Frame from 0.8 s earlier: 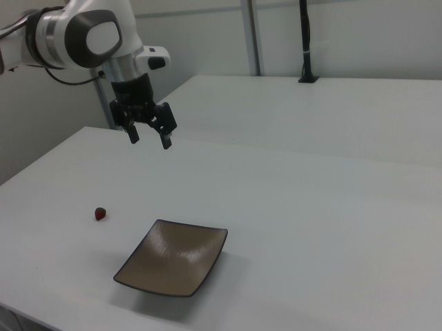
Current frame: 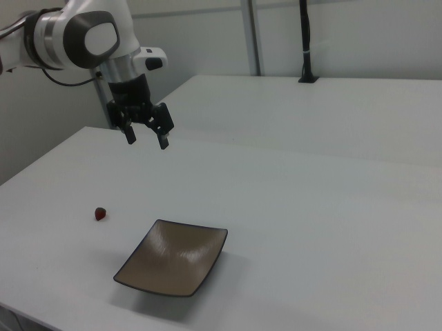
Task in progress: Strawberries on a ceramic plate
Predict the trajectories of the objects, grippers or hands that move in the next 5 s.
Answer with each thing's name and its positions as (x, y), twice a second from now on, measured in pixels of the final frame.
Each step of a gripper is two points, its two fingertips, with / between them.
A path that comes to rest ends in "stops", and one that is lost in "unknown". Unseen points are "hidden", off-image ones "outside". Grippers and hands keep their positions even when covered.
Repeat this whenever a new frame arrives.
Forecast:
red strawberry: (100, 214) (100, 214) (100, 214) (100, 214) (100, 214) (100, 214) (100, 214) (100, 214) (100, 214) (98, 203) (96, 189)
gripper: (164, 148)/(135, 143) (160, 148)/(130, 142) (143, 134)/(112, 130) (108, 130)/(80, 125) (87, 147)/(62, 142) (95, 165)/(72, 158) (103, 191)/(81, 184) (108, 210)/(86, 203) (110, 219)/(89, 213) (105, 219)/(98, 217) (104, 203)/(95, 201)

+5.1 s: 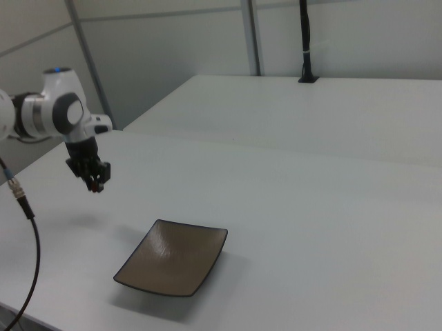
red strawberry: (95, 185) (110, 166) (126, 166) (144, 198) (161, 230) (171, 251) (173, 260) stops
gripper: (102, 192)/(94, 190) (111, 161)/(102, 159) (137, 168)/(125, 167) (157, 198)/(144, 197) (174, 239)/(162, 237) (178, 260)/(167, 258) (186, 264)/(166, 261) (199, 214)/(167, 210) (182, 148)/(148, 145) (162, 136)/(129, 132) (168, 131)/(135, 127)

